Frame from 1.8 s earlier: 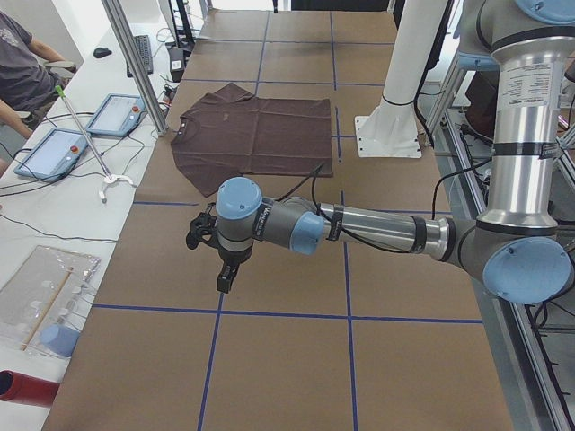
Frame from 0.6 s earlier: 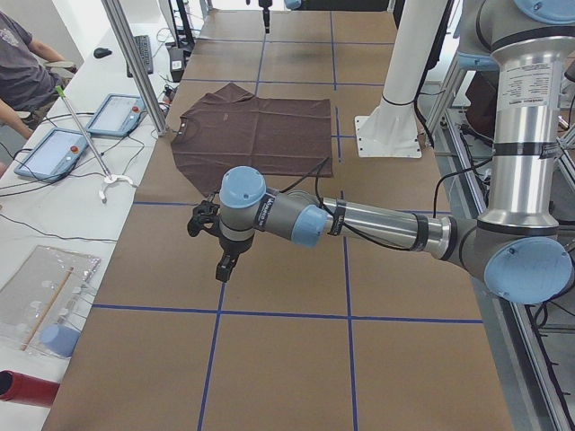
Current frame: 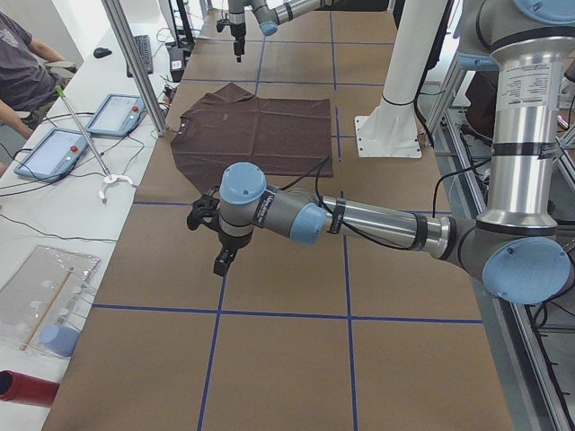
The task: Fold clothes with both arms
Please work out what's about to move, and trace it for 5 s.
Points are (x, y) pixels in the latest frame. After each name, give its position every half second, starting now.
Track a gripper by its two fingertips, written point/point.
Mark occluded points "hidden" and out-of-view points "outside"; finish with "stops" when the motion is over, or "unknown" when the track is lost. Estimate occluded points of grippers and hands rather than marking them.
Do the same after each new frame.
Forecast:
robot's left gripper: (223, 271)/(238, 243) (222, 267)/(238, 240) (222, 264)/(238, 238) (222, 263)/(238, 236) (221, 262)/(238, 235) (221, 259)/(238, 232) (224, 258)/(241, 231) (225, 256)/(242, 230) (226, 252)/(243, 226) (223, 242)/(238, 216) (217, 201)/(225, 178)
robot's right gripper: (240, 62)/(243, 55) (230, 75)/(234, 69) (231, 83)/(234, 77) (229, 86)/(233, 81) (230, 86)/(233, 81) (231, 85)/(233, 82) (227, 85)/(227, 84) (223, 97)/(223, 97) (221, 108)/(222, 108) (218, 108)/(222, 105) (226, 89)/(233, 83)

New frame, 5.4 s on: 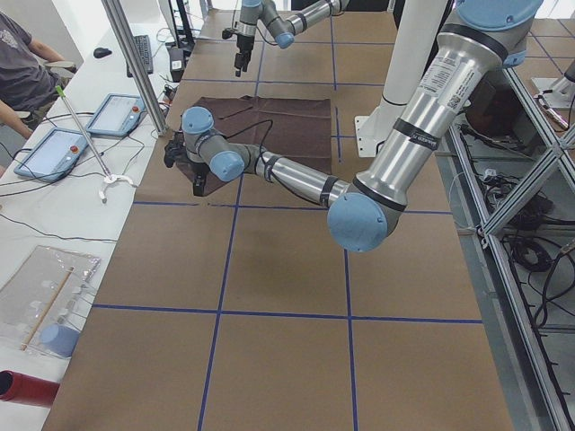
robot's left gripper: (201, 195)/(206, 174) (198, 197)/(200, 179) (201, 196)/(203, 182) (202, 197)/(204, 186) (203, 197)/(205, 187) (204, 197)/(206, 189) (205, 191)/(205, 190) (208, 163)/(208, 162) (215, 154)/(215, 154) (207, 154)/(207, 153) (212, 149)/(211, 142)

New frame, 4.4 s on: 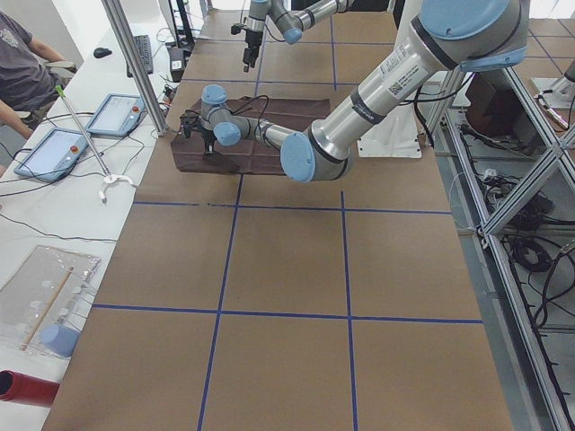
robot's left gripper: (208, 155)/(208, 154) (210, 150)/(209, 145) (229, 141)/(228, 127) (265, 141)/(264, 124) (277, 145)/(275, 124) (278, 145)/(276, 125) (278, 145)/(276, 124) (282, 144)/(279, 123) (317, 149)/(311, 132) (337, 171)/(330, 158) (339, 176)/(333, 164)
robot's right gripper: (246, 72)/(252, 68) (246, 72)/(252, 68) (254, 78)/(262, 75) (299, 93)/(307, 88) (321, 99)/(329, 94) (323, 103)/(331, 97) (323, 104)/(330, 99) (326, 101)/(326, 101) stops

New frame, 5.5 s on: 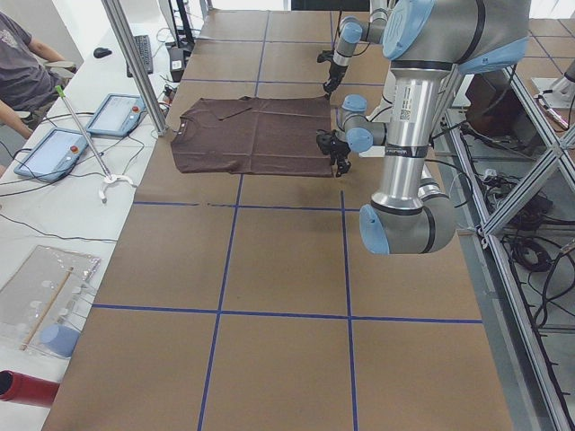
robot's left gripper: (337, 176)/(331, 165) (334, 177)/(329, 167) (333, 178)/(328, 169) (329, 174)/(329, 174) (327, 164)/(327, 164) (342, 147)/(341, 147) (351, 138)/(351, 138) (289, 135)/(289, 135) (235, 147)/(235, 147) (211, 154)/(211, 154) (208, 160)/(208, 159)
robot's right gripper: (326, 98)/(327, 98) (326, 98)/(327, 98) (326, 98)/(326, 98) (326, 98)/(326, 98) (326, 97)/(326, 97) (337, 88)/(337, 88) (341, 78)/(341, 78) (299, 79)/(299, 79) (253, 83)/(253, 83) (231, 86)/(231, 86) (226, 91)/(226, 91)

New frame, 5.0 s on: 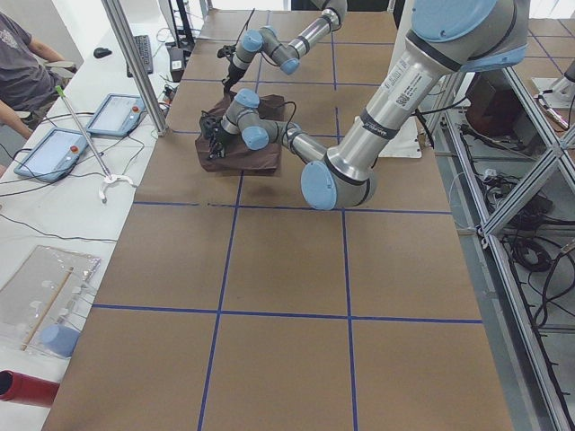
dark brown T-shirt: (242, 134) (242, 134) (242, 134) (242, 135) (242, 135) (242, 135) (243, 134) (254, 130) (301, 117) (304, 119) (305, 119)
robot's left gripper: (208, 159)/(208, 159) (209, 162)/(208, 158) (218, 150)/(217, 142) (221, 145)/(220, 137) (221, 145)/(220, 137) (221, 146)/(220, 139) (221, 147)/(220, 139) (222, 142)/(221, 135) (237, 136)/(236, 127) (266, 134)/(261, 117) (298, 146)/(292, 132)
robot's right gripper: (226, 91)/(226, 90) (221, 92)/(227, 89) (246, 90)/(254, 87) (270, 91)/(279, 89) (274, 97)/(283, 94) (276, 101)/(285, 97) (278, 99)/(280, 99) (293, 90)/(294, 90) (350, 88)/(350, 88) (357, 88)/(359, 84) (312, 74)/(321, 70)

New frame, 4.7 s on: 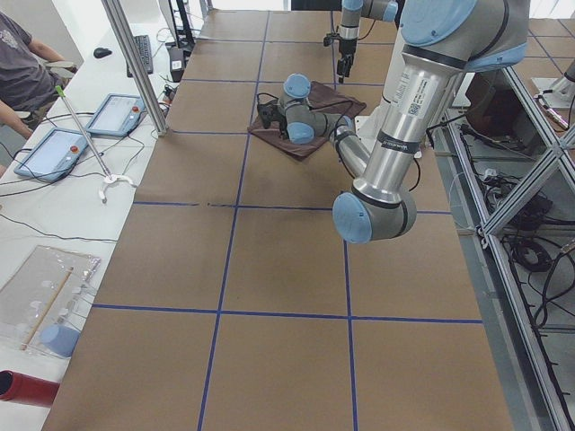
dark brown T-shirt: (305, 119) (305, 119) (305, 119) (305, 119) (298, 123) (281, 133) (264, 142) (258, 145) stops
robot's left gripper: (280, 137)/(274, 121) (304, 153)/(297, 139) (306, 161)/(300, 149) (303, 160)/(300, 155) (290, 157)/(290, 157) (239, 160)/(239, 160) (201, 154)/(201, 154) (216, 148)/(214, 139) (221, 148)/(220, 139) stops
robot's right gripper: (341, 83)/(346, 78) (304, 73)/(314, 69) (302, 73)/(311, 69) (302, 73)/(311, 69) (302, 74)/(311, 69) (300, 77)/(310, 72) (296, 82)/(306, 78) (296, 102)/(306, 96) (296, 120)/(308, 114) (302, 126)/(312, 120) (304, 127)/(314, 122)

